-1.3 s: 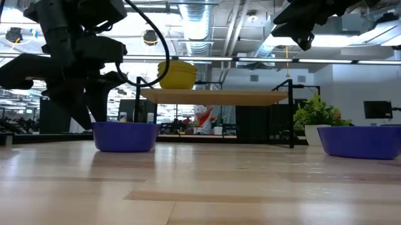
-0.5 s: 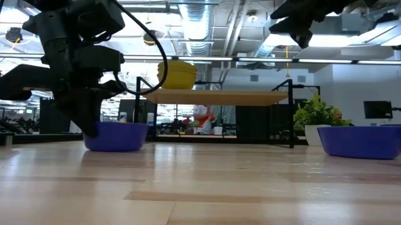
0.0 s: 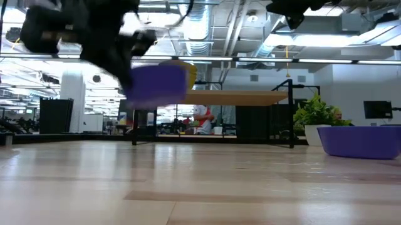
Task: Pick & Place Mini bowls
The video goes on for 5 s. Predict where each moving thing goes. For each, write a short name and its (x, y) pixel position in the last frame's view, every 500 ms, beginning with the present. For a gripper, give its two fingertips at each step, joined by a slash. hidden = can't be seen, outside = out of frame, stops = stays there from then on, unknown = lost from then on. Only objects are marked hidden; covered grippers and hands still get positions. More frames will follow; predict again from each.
purple mini bowl: (155, 86) (153, 67) (151, 49) (149, 34) (149, 33) (150, 32) (148, 32) (149, 32) (150, 31) (158, 30) (170, 31)
robot's left gripper: (137, 84)/(137, 84) (165, 30)/(165, 30) (138, 29)/(138, 29) (125, 33)/(125, 33) (121, 32)/(121, 32) (122, 31)/(122, 31) (122, 31)/(122, 31) (124, 29)/(123, 29) (124, 29)/(124, 29) (128, 27)/(126, 27) (167, 13)/(156, 13)
robot's right gripper: (271, 1)/(267, 9) outside/(258, 4) outside (217, 3)/(208, 3) outside outside (188, 6)/(177, 4) (191, 26)/(180, 23) (189, 33)/(180, 30) (190, 32)/(189, 32) (199, 38)/(199, 38)

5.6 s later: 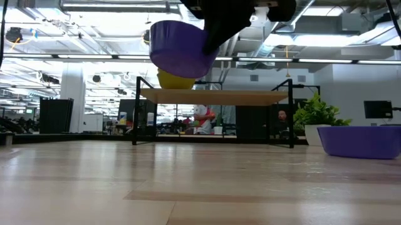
purple mini bowl: (184, 49) (202, 46) (219, 47) (231, 61) (233, 65) (233, 76) (235, 80) (236, 81) (236, 87) stops
robot's left gripper: outside outside (114, 42)/(107, 24) (107, 71)/(101, 57) (107, 77)/(100, 65) (105, 77)/(97, 63) (104, 76)/(94, 62) stops
robot's right gripper: (207, 52)/(207, 52) (221, 46)/(221, 46) (231, 46)/(231, 46) (241, 60)/(241, 60) (239, 63)/(239, 63) (238, 75)/(238, 75) (238, 77)/(238, 77) (239, 77)/(239, 77) (238, 77)/(238, 78) (237, 72)/(236, 73) (238, 54)/(237, 57)

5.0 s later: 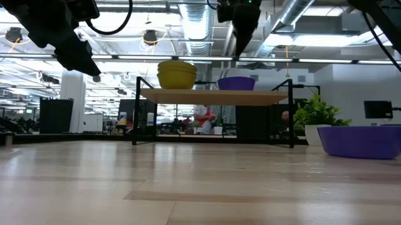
purple mini bowl: (361, 142) (361, 142) (361, 142) (361, 142) (361, 142) (361, 142) (361, 142) (361, 142) (361, 142) (360, 141) (344, 124)
robot's left gripper: (105, 75)/(95, 61) (106, 73)/(96, 58) (100, 48)/(84, 26) (99, 59)/(80, 36) (110, 72)/(97, 52) (112, 72)/(99, 53) (111, 73)/(98, 53) (111, 73)/(98, 53) (111, 75)/(98, 55) stops
robot's right gripper: (238, 54)/(237, 57) (241, 28)/(240, 34) (253, 21)/(251, 28) (268, 28)/(266, 35) (312, 33)/(307, 42) (362, 90)/(350, 94) (373, 110)/(363, 113) (377, 117)/(367, 119) (371, 134)/(362, 133) (367, 138)/(364, 138) (361, 119)/(361, 119)

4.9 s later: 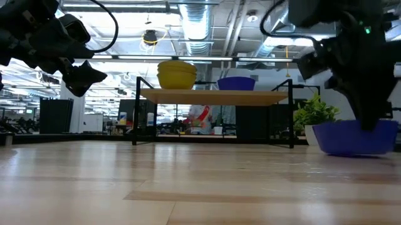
purple mini bowl: (355, 137) (300, 71) (253, 24) (237, 51) (238, 64) (237, 69) (236, 72) (236, 73) (236, 73) (236, 76) (236, 81)
robot's right gripper: (368, 131)/(367, 131) (321, 35)/(321, 35) (266, 17)/(266, 17) (243, 46)/(243, 46) (245, 60)/(245, 60) (242, 63)/(242, 63) (242, 69)/(242, 69) (242, 69)/(242, 69) (239, 68)/(239, 68) (240, 67)/(239, 68) (238, 56)/(236, 57)

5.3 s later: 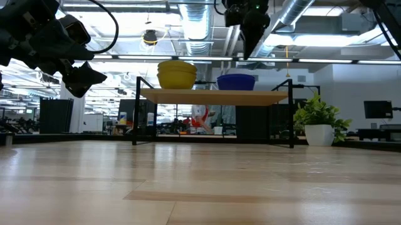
robot's left gripper: (110, 79)/(97, 59) (110, 78)/(97, 59) (112, 63)/(95, 43) (104, 46)/(81, 21) (99, 46)/(74, 19) (99, 45)/(74, 19) (99, 45)/(74, 18) (99, 45)/(74, 19) (99, 48)/(75, 21) (100, 57)/(76, 32) (101, 57)/(77, 32)
robot's right gripper: (245, 59)/(244, 59) (246, 29)/(246, 33) outside (356, 25)/(346, 33) outside outside outside outside outside outside outside

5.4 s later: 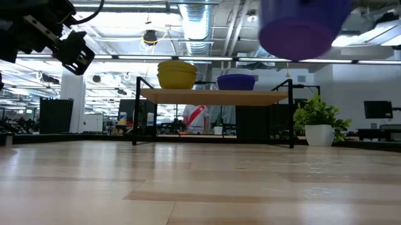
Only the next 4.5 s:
purple mini bowl: (303, 19) (248, 36) (244, 47) (240, 58) (237, 66) (237, 67) (234, 75) (234, 77) (234, 81) (234, 81)
robot's left gripper: (89, 35)/(57, 6) (100, 34)/(75, 9) (105, 39)/(83, 18) (105, 42)/(83, 21) (107, 52)/(86, 32) stops
robot's right gripper: (307, 6)/(307, 6) (246, 26)/(246, 26) (234, 41)/(234, 41) (239, 52)/(239, 52) (239, 63)/(239, 63) (239, 64)/(239, 64) (236, 72)/(236, 72) (236, 72)/(236, 72) (235, 68)/(234, 69) (238, 35)/(237, 37)

